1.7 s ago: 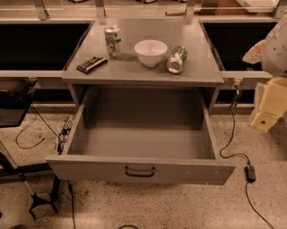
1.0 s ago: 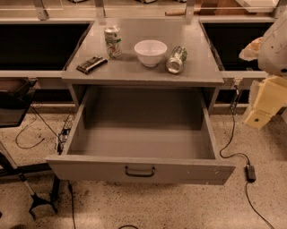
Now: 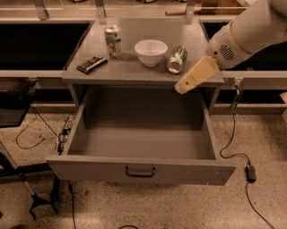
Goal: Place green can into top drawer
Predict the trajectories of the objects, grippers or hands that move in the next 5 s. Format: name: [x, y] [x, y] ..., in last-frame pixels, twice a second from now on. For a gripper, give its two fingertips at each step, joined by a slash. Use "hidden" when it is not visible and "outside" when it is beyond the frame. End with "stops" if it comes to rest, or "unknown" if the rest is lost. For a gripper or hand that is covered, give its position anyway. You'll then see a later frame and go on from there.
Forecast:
robot gripper with yellow fingers: [179, 90]/[208, 49] [178, 89]/[208, 48] [174, 86]/[205, 47] [170, 82]/[201, 46] [170, 75]/[199, 46] [167, 72]/[201, 48] [164, 69]/[203, 51] [154, 67]/[202, 54] [149, 67]/[197, 55] [148, 67]/[194, 55] [151, 67]/[195, 55]

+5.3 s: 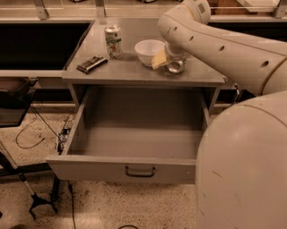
green can: [177, 59] [178, 59] [183, 59] [186, 55] [190, 50] [195, 46] [199, 42] [196, 46] [192, 50] [184, 58] [165, 73]
robot gripper with yellow fingers: [154, 68]/[197, 55] [163, 66]/[194, 57] [173, 64]/[193, 59] [176, 61]/[196, 55] [180, 57]/[199, 50] [186, 53]/[201, 44] [191, 49]/[204, 38] [190, 54]/[201, 41] [188, 59]/[198, 44] [182, 67]/[190, 52] [165, 83]/[173, 68]

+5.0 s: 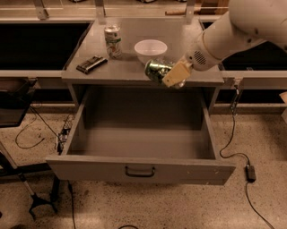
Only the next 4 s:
green can: [165, 73] [146, 94] [135, 107] [135, 110] [135, 111] [137, 113] [138, 114] [142, 119] [144, 130]
robot gripper with yellow fingers: [165, 83]/[173, 68] [146, 102]/[153, 89] [134, 112]/[142, 102] [133, 115]/[142, 105] [131, 115]/[142, 106] [132, 117]/[144, 108] [133, 119]/[145, 110] [134, 119]/[152, 110] [126, 119]/[164, 107]

